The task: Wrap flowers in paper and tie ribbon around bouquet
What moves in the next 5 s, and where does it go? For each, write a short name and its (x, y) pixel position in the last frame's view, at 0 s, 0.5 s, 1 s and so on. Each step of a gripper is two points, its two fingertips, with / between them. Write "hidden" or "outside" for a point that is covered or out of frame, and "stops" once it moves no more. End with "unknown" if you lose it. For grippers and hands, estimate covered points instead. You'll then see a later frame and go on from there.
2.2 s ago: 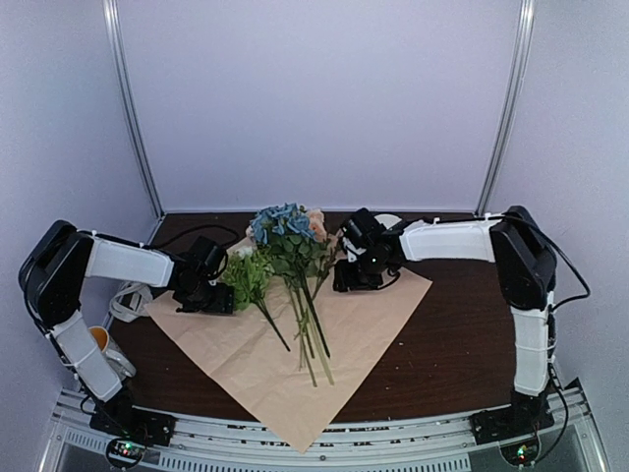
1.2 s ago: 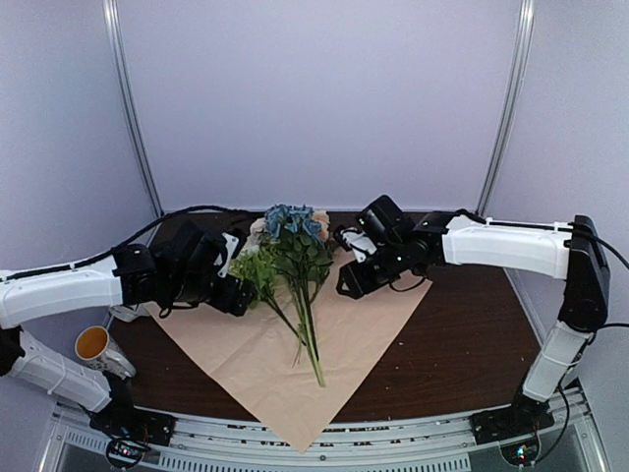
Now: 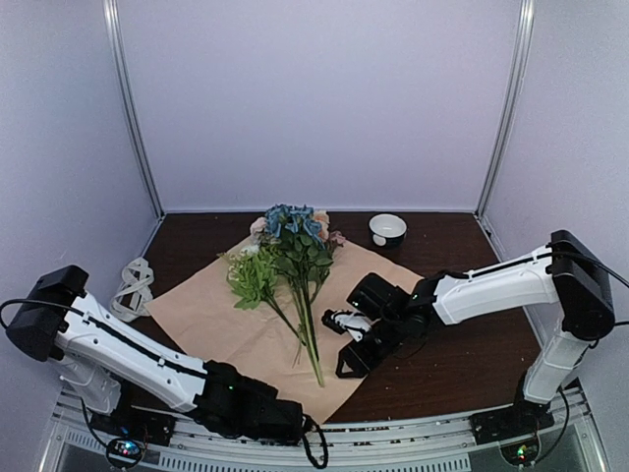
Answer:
peach and green wrapping paper: (290, 329) (290, 329) (291, 330) (291, 330) (292, 330) (292, 330) (290, 320) (291, 311) stops
blue hydrangea stem: (298, 257) (298, 257) (300, 260) (300, 260) (301, 261) (301, 262) (303, 263) (309, 258) (313, 256) stops
robot's left gripper: (266, 391)/(260, 410) (269, 389)/(269, 390) (273, 393)/(273, 393) (273, 395)/(273, 395) (271, 398)/(271, 401) (279, 374)/(273, 414) (257, 336)/(269, 351) (258, 347)/(270, 359) (249, 322)/(272, 342) (263, 363)/(270, 370) (263, 377)/(263, 377)
robot's right gripper: (337, 376)/(349, 366) (333, 372)/(344, 361) (363, 392)/(365, 371) (351, 425)/(341, 395) (337, 408)/(337, 408) (342, 407)/(342, 407) (335, 396)/(335, 395) (334, 363)/(334, 363) (335, 360)/(335, 360) (337, 360)/(338, 360) (335, 363)/(340, 358)

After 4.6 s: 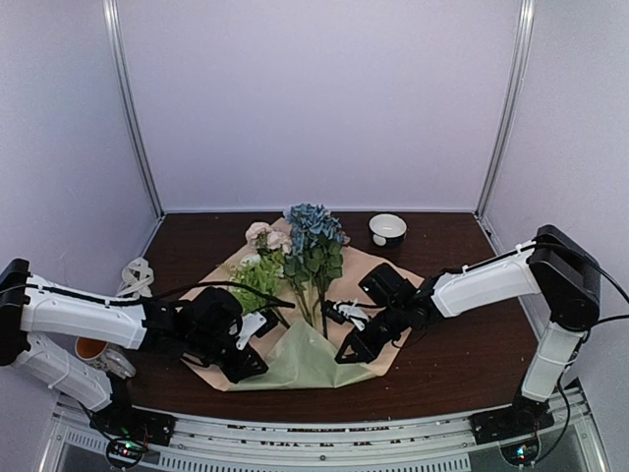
blue hydrangea stem: (316, 255) (316, 255) (319, 255) (322, 254) (330, 252) (339, 251) (343, 251) stops
robot's left gripper: (264, 367)/(266, 370) (263, 378)/(263, 378) (257, 364)/(272, 381) (265, 384)/(271, 390) (268, 383)/(268, 383) (275, 383)/(275, 383) (275, 383)/(275, 383) (256, 358)/(274, 368) (181, 346)/(209, 334) (174, 356)/(200, 338) (189, 339)/(198, 333)
robot's right gripper: (337, 360)/(338, 359) (340, 369)/(346, 361) (349, 374)/(349, 374) (350, 374)/(350, 374) (352, 371)/(352, 371) (361, 349)/(369, 343) (306, 366)/(308, 363) stops

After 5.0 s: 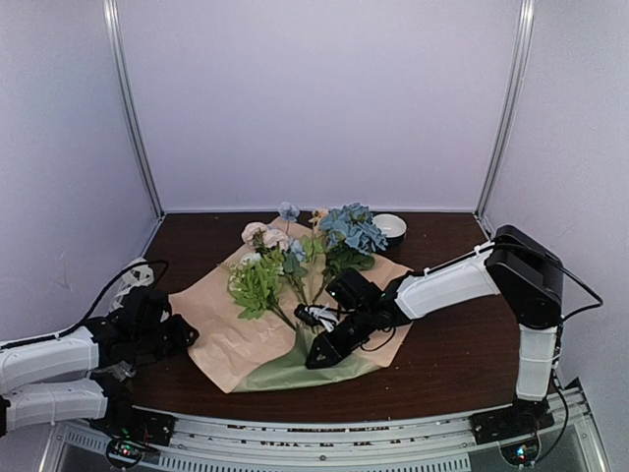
peach and green wrapping paper: (290, 309) (297, 309) (312, 306) (326, 303) (326, 301) (326, 300) (325, 299) (325, 298) stops
green sprig with white flower: (259, 285) (259, 285) (275, 282) (293, 278) hidden hidden hidden hidden hidden hidden hidden
robot's left gripper: (190, 337)/(197, 332) (197, 325)/(197, 325) (244, 284)/(244, 284) (300, 260)/(300, 260) (303, 277)/(303, 277) (305, 276)/(305, 276) (304, 276)/(304, 276) (291, 251)/(320, 259) (215, 258)/(244, 259) (235, 274)/(256, 268) (246, 263)/(246, 263)
robot's right gripper: (308, 365)/(311, 363) (294, 356)/(298, 354) (295, 354)/(299, 352) (296, 353)/(300, 352) (315, 333)/(321, 332) (311, 317)/(328, 310) (314, 332)/(320, 330) (326, 341)/(326, 341) (329, 344)/(329, 344) (335, 345)/(335, 345) (343, 341)/(343, 341)

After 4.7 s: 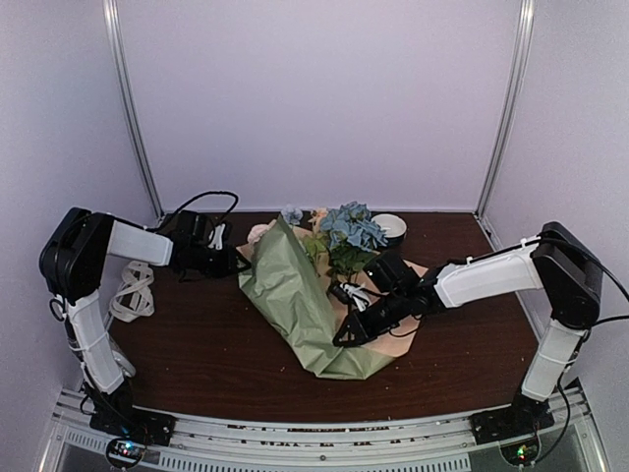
robot's left gripper: (245, 268)/(250, 266) (244, 265)/(244, 265) (243, 268)/(243, 268) (239, 264)/(239, 264) (219, 258)/(238, 260) (285, 292)/(300, 315) (315, 346)/(317, 371) (329, 361)/(329, 370) (328, 373)/(328, 373) (329, 373)/(328, 380) (322, 369)/(315, 392)
robot's right gripper: (335, 343)/(335, 343) (346, 340)/(346, 340) (339, 345)/(345, 344) (334, 346)/(334, 346) (339, 357)/(339, 357) (338, 355)/(338, 355) (338, 355)/(339, 355) (342, 352)/(342, 352) (344, 352)/(345, 352) (348, 349)/(348, 349) (351, 352)/(351, 352)

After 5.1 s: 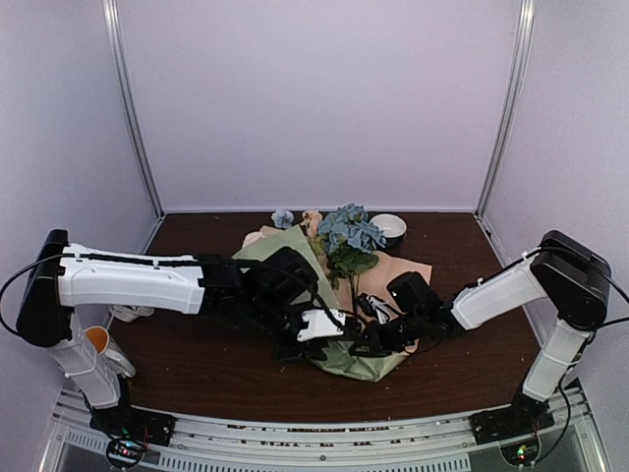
peach and green wrapping paper: (327, 297) (328, 298) (328, 300) (329, 302) (331, 303) (331, 303) (331, 303) (329, 304) (320, 304) (313, 303) (311, 304)
blue hydrangea stem: (351, 253) (351, 253) (351, 253) (351, 253) (351, 253) (351, 253) (351, 253) (351, 252) (344, 250) (317, 251) (311, 251)
robot's left gripper: (327, 350)/(325, 361) (340, 376)/(338, 384) (342, 383)/(338, 395) (323, 293)/(328, 306) (319, 308)/(325, 319) (321, 310)/(327, 321) (322, 310)/(327, 321) (323, 310)/(327, 321) (323, 310)/(327, 320) (320, 310)/(323, 316) (316, 306)/(320, 312)
robot's right gripper: (351, 352)/(351, 352) (350, 352)/(350, 352) (350, 352)/(350, 352) (351, 353)/(352, 353) (355, 346)/(362, 347) (431, 279)/(444, 286) (421, 290)/(435, 296) (390, 298)/(401, 303) (367, 276)/(367, 276) (332, 274)/(333, 274) (326, 302)/(326, 302)

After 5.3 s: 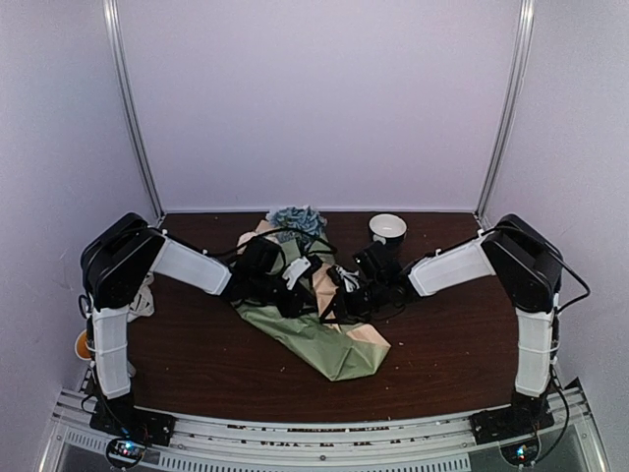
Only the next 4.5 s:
peach and green wrapping paper: (309, 303) (305, 302) (302, 301) (298, 301) (294, 301) stops
blue hydrangea stem: (308, 253) (307, 252) (305, 251) (304, 251) (301, 251) (300, 252) (300, 252) (299, 252) (293, 255) (290, 256)
robot's left gripper: (313, 300)/(319, 308) (286, 259)/(296, 268) (282, 280)/(294, 288) (286, 281)/(297, 288) (271, 271)/(288, 279) (272, 241)/(293, 244) (288, 259)/(296, 259) (287, 260)/(287, 260) (281, 268)/(281, 268) (278, 267)/(278, 267)
robot's right gripper: (321, 322)/(321, 322) (322, 324)/(322, 324) (322, 310)/(322, 310) (291, 309)/(292, 308) (292, 320)/(294, 320) (292, 322)/(294, 321) (291, 323)/(294, 322) (289, 324)/(294, 321) (292, 312)/(302, 305) (309, 308)/(315, 307)

